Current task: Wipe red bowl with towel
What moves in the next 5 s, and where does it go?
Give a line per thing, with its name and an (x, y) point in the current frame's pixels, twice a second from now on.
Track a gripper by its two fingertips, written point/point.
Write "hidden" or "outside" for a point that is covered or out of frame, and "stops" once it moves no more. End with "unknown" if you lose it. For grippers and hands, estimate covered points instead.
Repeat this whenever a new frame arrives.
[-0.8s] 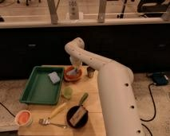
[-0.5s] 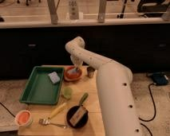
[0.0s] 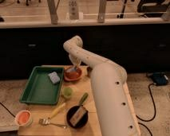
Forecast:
small grey towel: (71, 69) (68, 75) (68, 75) (69, 73) (70, 73) (72, 76) (73, 73) (71, 72) (73, 74) (75, 74) (75, 73)
robot's right gripper: (77, 67)/(76, 67) (71, 72)/(71, 71) (79, 73)/(78, 72) (81, 67)/(80, 67) (73, 70)/(72, 70) (76, 74)/(75, 74) (78, 68)/(77, 68) (74, 69)/(73, 69) (77, 73)/(76, 73) (80, 70)/(79, 70) (80, 70)/(79, 70)

